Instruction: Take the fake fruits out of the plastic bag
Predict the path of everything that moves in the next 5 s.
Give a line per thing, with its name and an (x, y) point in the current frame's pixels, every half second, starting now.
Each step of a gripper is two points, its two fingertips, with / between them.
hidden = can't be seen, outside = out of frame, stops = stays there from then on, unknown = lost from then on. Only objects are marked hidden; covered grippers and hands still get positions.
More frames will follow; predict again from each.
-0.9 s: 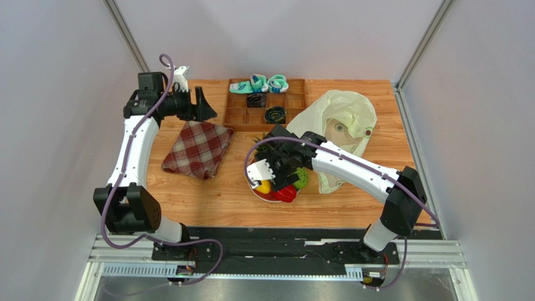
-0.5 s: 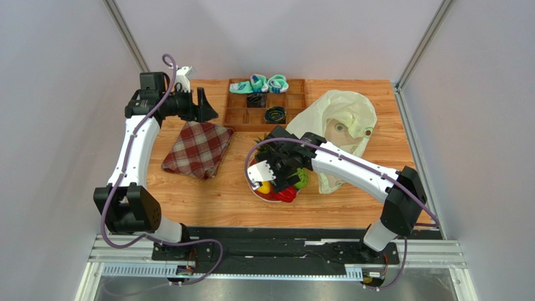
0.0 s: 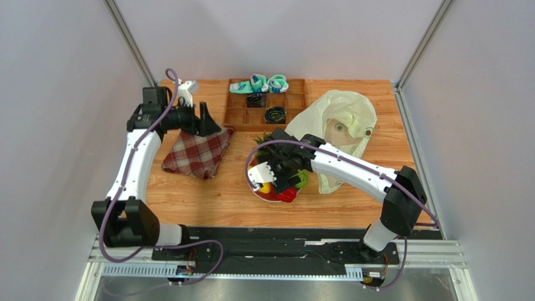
pale green plastic bag: (336, 133) (336, 133) (336, 133) (336, 133) (336, 133) (336, 133) (336, 133) (336, 133) (336, 133) (336, 133) (333, 116)
robot's left gripper: (207, 126)/(221, 129) (234, 159)/(243, 164) (243, 169)/(250, 175) (242, 168)/(250, 174) (242, 167)/(250, 173) (242, 167)/(250, 173) (242, 166)/(250, 172) (242, 165)/(250, 172) (242, 164)/(250, 171) (242, 165)/(250, 171) (243, 156)/(252, 162)
robot's right gripper: (286, 181)/(275, 161) (288, 182)/(277, 160) (288, 182)/(278, 158) (291, 182)/(280, 158) (294, 183)/(284, 158) (292, 179)/(285, 154) (292, 176)/(288, 150) (293, 179)/(290, 153) (291, 174)/(290, 148) (308, 178)/(309, 155) (357, 123)/(364, 119)

